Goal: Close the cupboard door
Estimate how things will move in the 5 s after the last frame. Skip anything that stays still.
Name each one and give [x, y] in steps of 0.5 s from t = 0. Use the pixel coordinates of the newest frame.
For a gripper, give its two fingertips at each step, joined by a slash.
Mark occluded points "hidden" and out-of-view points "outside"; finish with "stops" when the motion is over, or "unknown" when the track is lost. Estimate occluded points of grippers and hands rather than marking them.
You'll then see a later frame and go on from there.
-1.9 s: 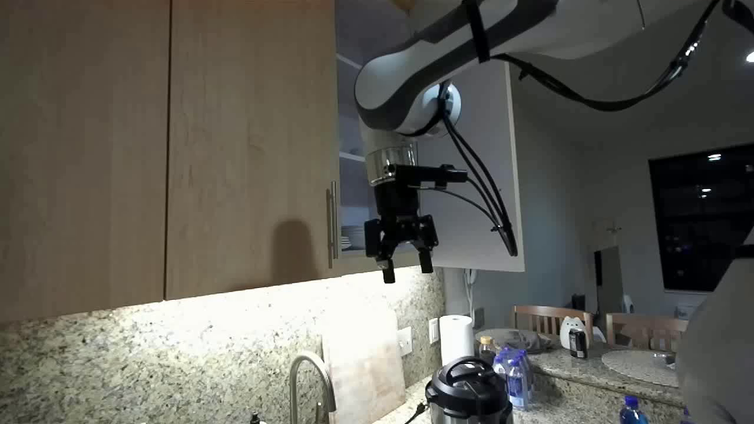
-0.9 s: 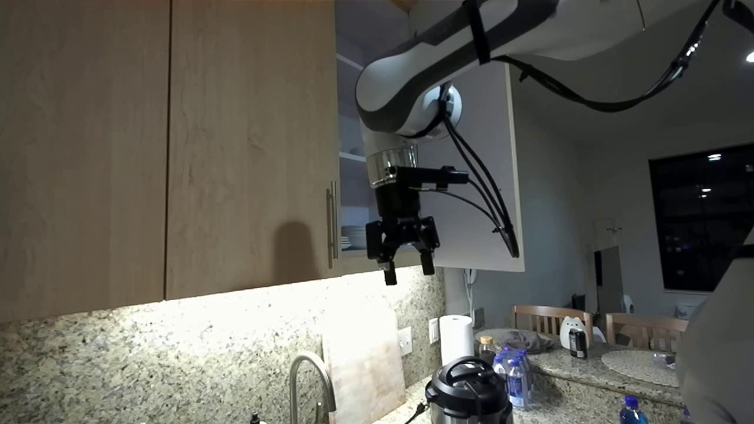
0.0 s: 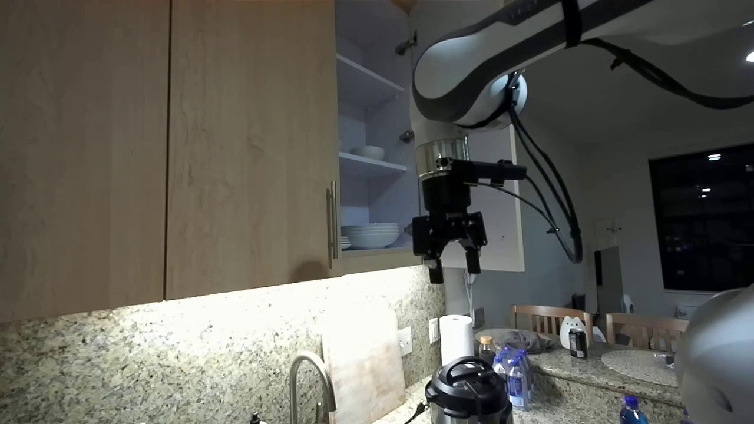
gripper: [475, 273]/[440, 283] [511, 244]/[475, 252] [545, 228]/[510, 229] [546, 228]/[517, 227] [546, 227]/[530, 226] [564, 195]/[563, 195] [584, 161]/[583, 161] [569, 150]/[569, 150] [557, 151]/[557, 151] [558, 151]/[557, 151] [551, 147]/[551, 147]

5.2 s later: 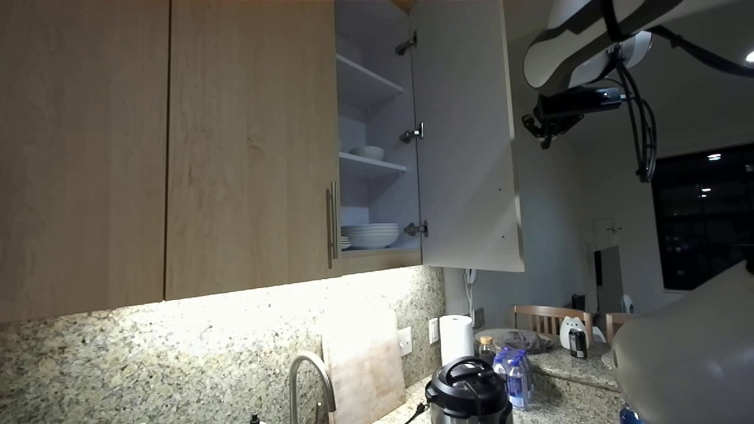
light wooden cupboard door: [462, 124] [462, 124] [461, 123] [459, 122] [456, 121] [453, 120] [443, 118] [433, 117] [409, 117] [398, 119] [389, 122]
gripper: [546, 146]/[545, 146] [525, 150]/[524, 150] [518, 156]/[518, 156] [509, 152]/[509, 152] [505, 150]/[504, 150] [501, 150]/[500, 150] [478, 149]/[477, 149] [458, 149]/[457, 149] [433, 166]/[433, 166] [405, 161]/[405, 161] [386, 153]/[386, 153]

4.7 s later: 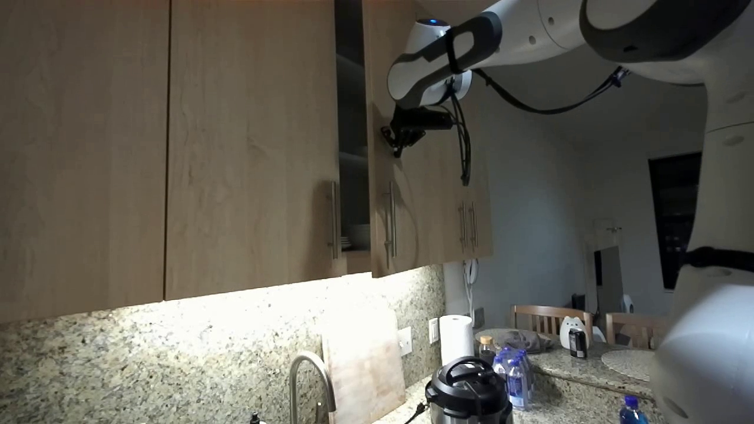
light wooden cupboard door: [395, 119] [387, 123] [382, 127] stops
gripper: [398, 156]/[398, 156] [380, 155]/[380, 155] [368, 159]/[367, 159] [385, 171]/[385, 171] [439, 195]/[439, 195] [472, 213]/[472, 213] [482, 230]/[482, 230] [485, 236]/[484, 236] [497, 234]/[485, 236] [504, 225]/[486, 228] [505, 225]/[486, 228]

